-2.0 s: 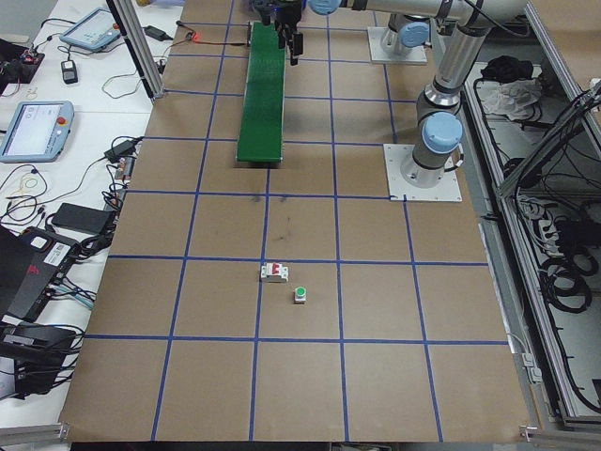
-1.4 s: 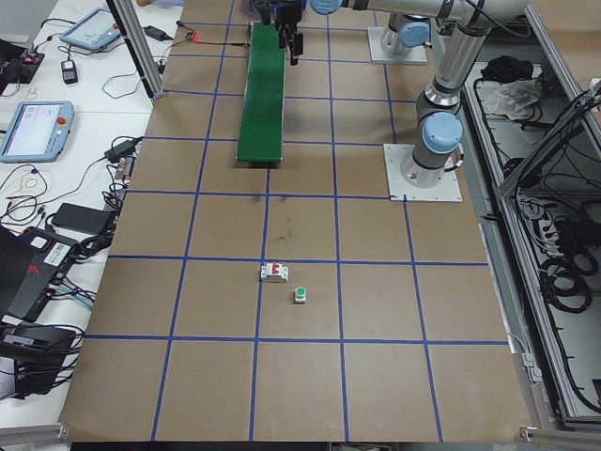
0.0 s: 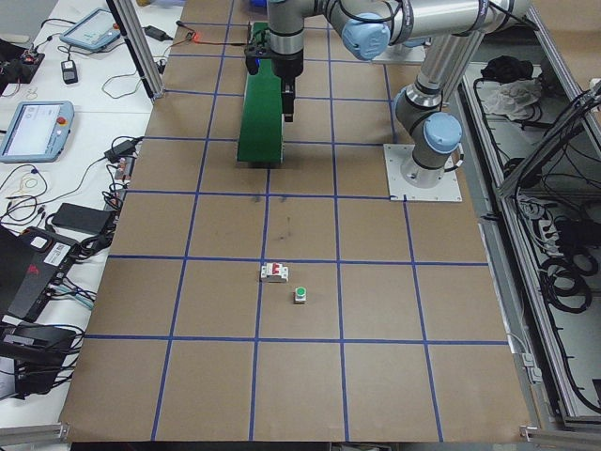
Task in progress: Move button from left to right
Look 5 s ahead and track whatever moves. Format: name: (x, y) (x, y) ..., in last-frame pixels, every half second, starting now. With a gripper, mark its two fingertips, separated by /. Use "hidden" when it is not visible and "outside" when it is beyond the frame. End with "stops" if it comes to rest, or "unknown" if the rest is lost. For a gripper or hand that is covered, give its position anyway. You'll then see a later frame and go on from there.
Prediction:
green push button: (300, 295) (300, 295) (300, 295) (300, 295) (300, 295) hidden hidden (297, 294) (284, 246) (269, 190) (261, 152)
robot's left gripper: (290, 122)/(290, 100) (306, 205)/(309, 178) (307, 299)/(310, 268) (307, 309)/(303, 278) (305, 309)/(301, 280) (302, 304)/(301, 288) (300, 299)/(300, 293) (297, 296)/(298, 290) (291, 257)/(291, 252) (266, 189)/(267, 184) (260, 145)/(260, 141)

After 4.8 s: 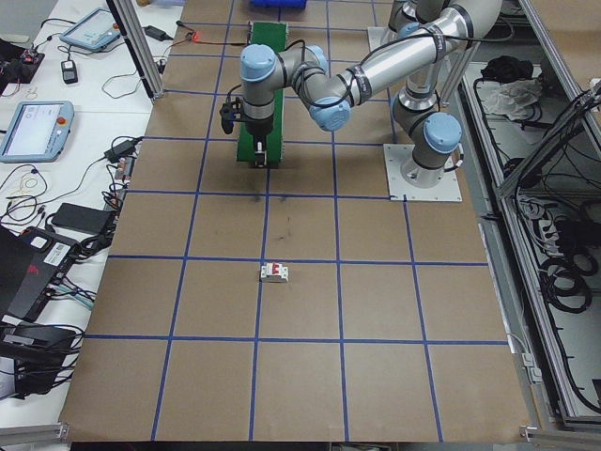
green push button: (260, 158) (262, 145) (265, 132) (267, 120) (264, 127) (262, 133) (261, 132) (262, 125) (262, 117) (263, 108) (264, 98)
robot's left gripper: (261, 159)/(261, 155) (260, 124)/(261, 121) (263, 115)/(265, 113) (267, 122)/(270, 122) (267, 130)/(270, 131) (259, 134)/(267, 136) (250, 132)/(274, 137) (249, 132)/(273, 137) (247, 130)/(272, 134) (250, 123)/(275, 122) (259, 117)/(278, 107)

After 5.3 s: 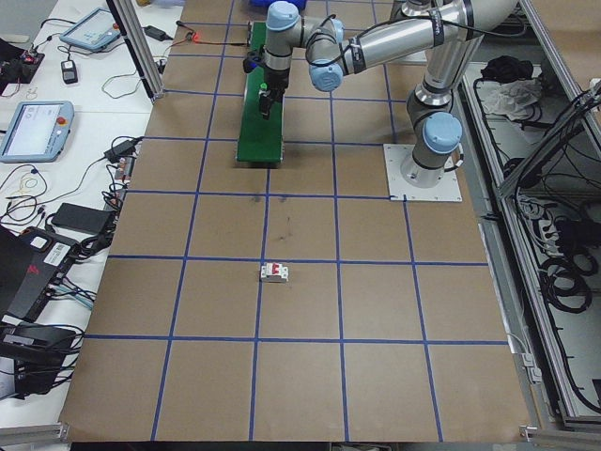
green push button: (264, 92) (265, 84) (266, 77) (267, 70) (267, 62) (268, 55) (269, 48) (269, 44) (269, 41) hidden hidden
robot's left gripper: (267, 119)/(279, 103) (277, 108)/(280, 89) (285, 82)/(282, 62) (286, 79)/(283, 59) (283, 66)/(281, 48) (284, 63)/(281, 45) (286, 59)/(284, 41) stops
robot's right gripper: outside (270, 10)/outside (262, 23)/(265, 15) (264, 40)/(268, 33) (260, 46)/(266, 41) (261, 50)/(267, 45) (263, 53)/(269, 47) (267, 53)/(269, 50) (268, 46)/(269, 42) (262, 16)/(264, 12) outside

